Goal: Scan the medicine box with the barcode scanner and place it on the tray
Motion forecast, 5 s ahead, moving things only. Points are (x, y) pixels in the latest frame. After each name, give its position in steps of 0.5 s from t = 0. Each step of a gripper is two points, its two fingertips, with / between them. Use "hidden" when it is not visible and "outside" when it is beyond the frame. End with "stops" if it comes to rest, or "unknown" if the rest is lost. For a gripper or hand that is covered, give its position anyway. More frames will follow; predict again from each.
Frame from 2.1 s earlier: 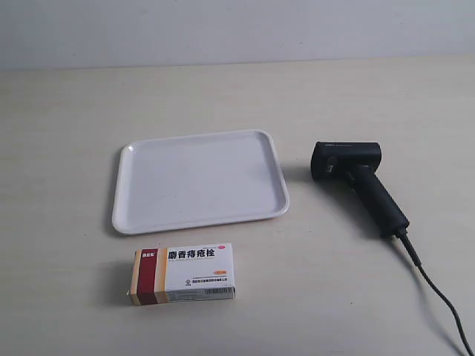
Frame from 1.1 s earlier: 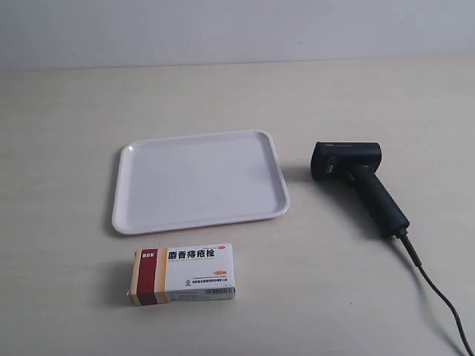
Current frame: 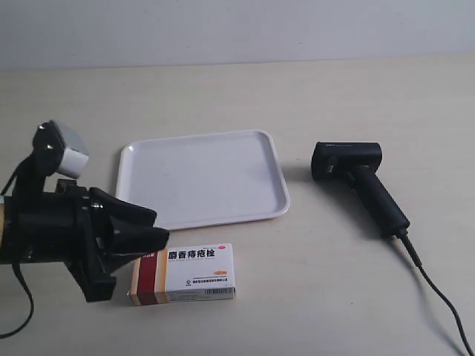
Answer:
white and red medicine box: (183, 274) (183, 274) (183, 274) (176, 239) (170, 203) (164, 167) (167, 168) (169, 168) (172, 165) (175, 159) (171, 176)
black barcode scanner: (360, 183) (360, 183) (360, 183) (360, 183) (360, 182) (361, 182) (366, 145) (366, 133) (346, 150) (354, 157) (346, 162)
robot's left gripper: (157, 219)/(170, 240) (195, 229)/(212, 310) (197, 249)/(208, 317) (210, 217)/(215, 261) (179, 152)/(183, 189) (175, 152)/(179, 189) (176, 160)/(182, 194) (177, 154)/(183, 187) (179, 154)/(185, 188) (178, 153)/(193, 175) (176, 165)/(192, 189)
robot's right gripper: outside outside outside outside (362, 162)/(406, 159) (326, 179)/(381, 167) (335, 156)/(369, 140) (338, 138)/(369, 114) (318, 152)/(347, 127) (330, 161)/(364, 146) (327, 167)/(361, 155)

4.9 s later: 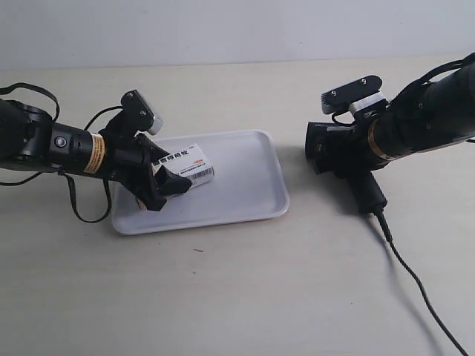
robot's left gripper: (176, 165)/(191, 189) (171, 149)/(199, 188) (125, 14)/(172, 53) (49, 124)/(50, 124) (21, 222)/(22, 223) outside outside outside stops
robot's right gripper: (327, 168)/(361, 155) (310, 167)/(365, 154) (361, 34)/(440, 22) outside outside outside outside outside outside outside outside

